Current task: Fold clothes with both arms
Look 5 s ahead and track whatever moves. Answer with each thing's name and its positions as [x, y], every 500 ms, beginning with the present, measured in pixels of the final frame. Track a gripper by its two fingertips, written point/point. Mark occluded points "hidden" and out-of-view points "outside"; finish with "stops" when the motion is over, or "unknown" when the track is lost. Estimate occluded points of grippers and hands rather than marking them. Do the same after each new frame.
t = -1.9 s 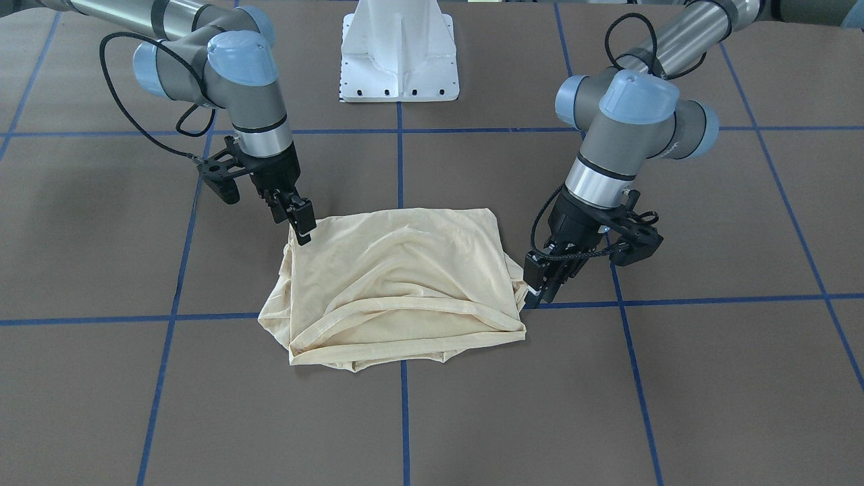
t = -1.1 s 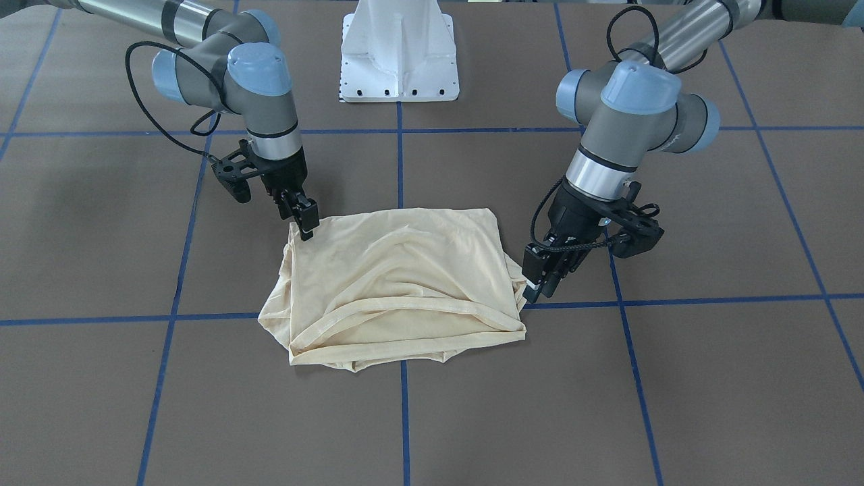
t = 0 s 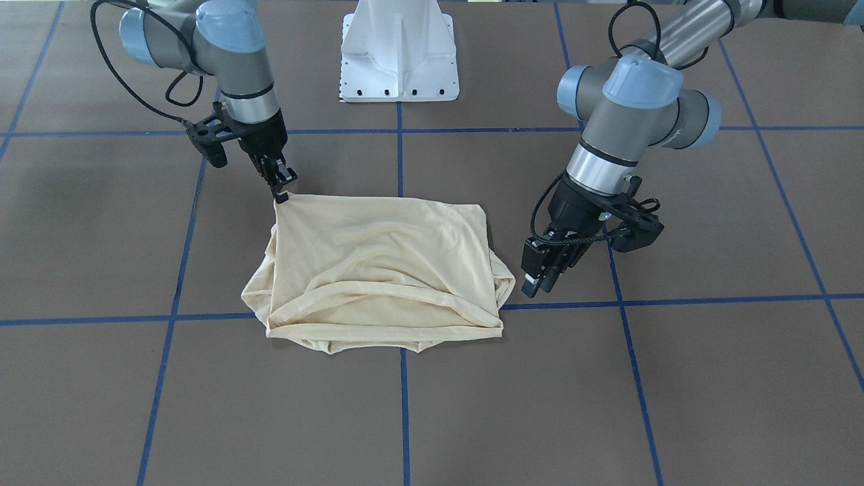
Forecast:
cream garment: [379, 271] [358, 224] [337, 178] [337, 178] [337, 178] [337, 178] [338, 178] [338, 179] [346, 188] [383, 231] [394, 243]
robot's left gripper: [543, 290]/[527, 295] [525, 270]/[509, 273] [512, 255]/[496, 257] [488, 213]/[469, 217] [469, 178]/[448, 181] [457, 171]/[436, 174] [452, 176]/[435, 179] [447, 180]/[439, 181] [451, 198]/[451, 198] [472, 281]/[472, 281] [485, 340]/[479, 341]
robot's right gripper: [283, 201]/[282, 200] [293, 109]/[293, 108] [306, 75]/[300, 70] [300, 122]/[275, 96] [257, 201]/[229, 169] [250, 221]/[222, 189] [241, 227]/[211, 195] [227, 234]/[196, 202] [221, 237]/[190, 205] [216, 238]/[185, 206] [225, 236]/[194, 204]

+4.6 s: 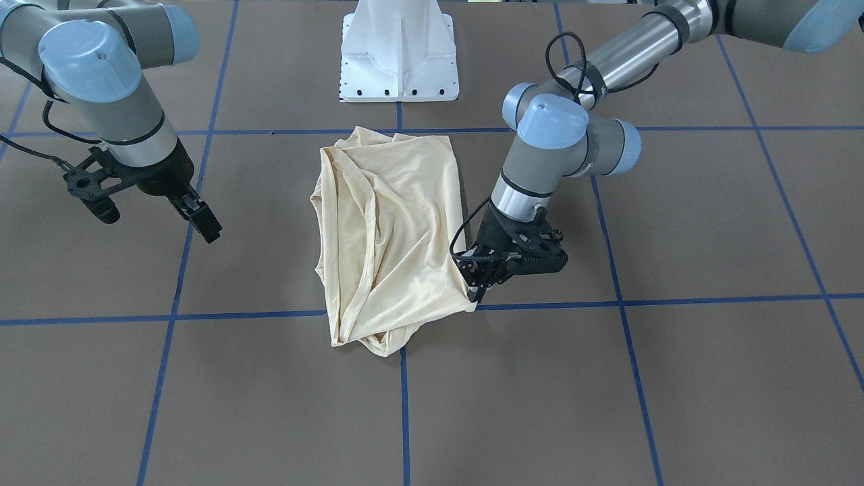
cream garment: [390, 239] [395, 244] [400, 249] [404, 252] [404, 252] [404, 252] [404, 252] [404, 252] [400, 247] stops
robot's left gripper: [473, 299]/[473, 299] [489, 341]/[477, 342] [517, 317]/[493, 318] [532, 294]/[508, 293] [532, 292]/[508, 292] [532, 292]/[508, 292] [532, 292]/[508, 292] [531, 292]/[508, 291] [523, 248]/[501, 248] [472, 164]/[455, 167] [454, 139]/[442, 146]
robot's right gripper: [214, 238]/[183, 206] [238, 233]/[207, 201] [327, 197]/[304, 169] [362, 165]/[346, 138] [364, 166]/[348, 140] [364, 170]/[350, 145] [363, 170]/[354, 153] [359, 163]/[359, 162] [347, 152]/[346, 151] [343, 147]/[342, 145] [342, 146]/[342, 145]

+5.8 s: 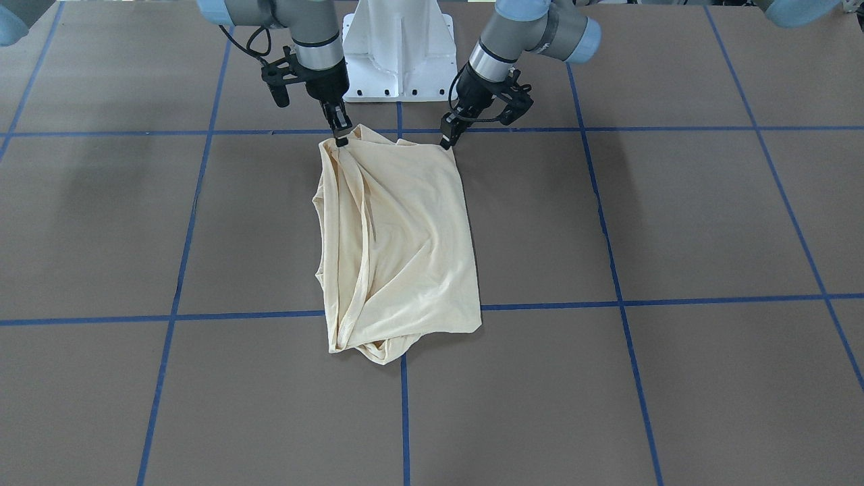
cream garment: [397, 243] [394, 238] [392, 234] [392, 235] [393, 237] [395, 240] [400, 250] [406, 258] [411, 265] stops
robot's left gripper: [450, 144]/[442, 149] [445, 146]/[445, 146] [435, 121]/[434, 121] [447, 84]/[447, 84] [448, 129]/[448, 129] [464, 189]/[463, 189] [481, 247]/[481, 247] [489, 292]/[489, 292] [515, 320]/[502, 327] [543, 297]/[519, 303] [600, 255]/[569, 251]
robot's right gripper: [342, 146]/[342, 145] [342, 146]/[341, 145] [336, 136]/[336, 135] [327, 110]/[327, 109] [319, 158]/[318, 157] [328, 217]/[328, 215] [331, 255]/[331, 253] [335, 294]/[333, 290] [331, 345]/[313, 309] [263, 348]/[237, 305] [135, 324]/[97, 294]

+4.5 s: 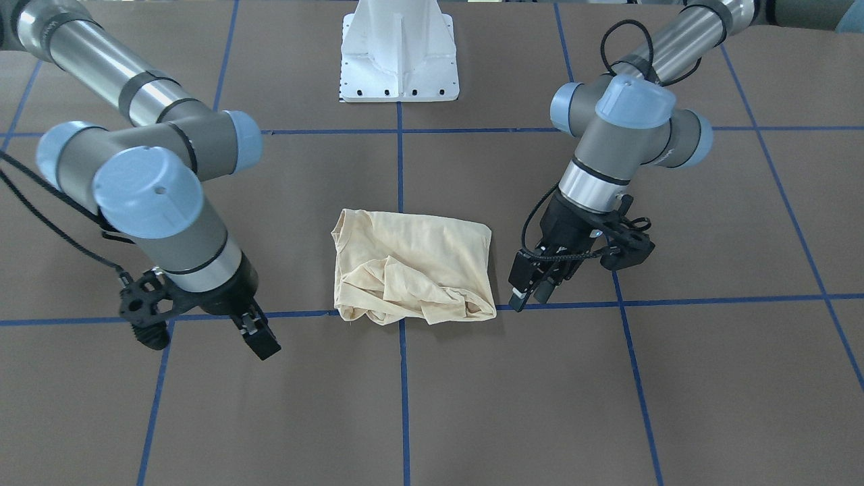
robot's left gripper: [538, 302]/[515, 309] [594, 258]/[563, 254] [712, 233]/[674, 222] outside/[825, 199] outside outside outside outside outside outside outside
robot's right gripper: [275, 349]/[250, 306] [143, 328]/[107, 296] [9, 287]/outside outside outside outside outside outside outside outside outside

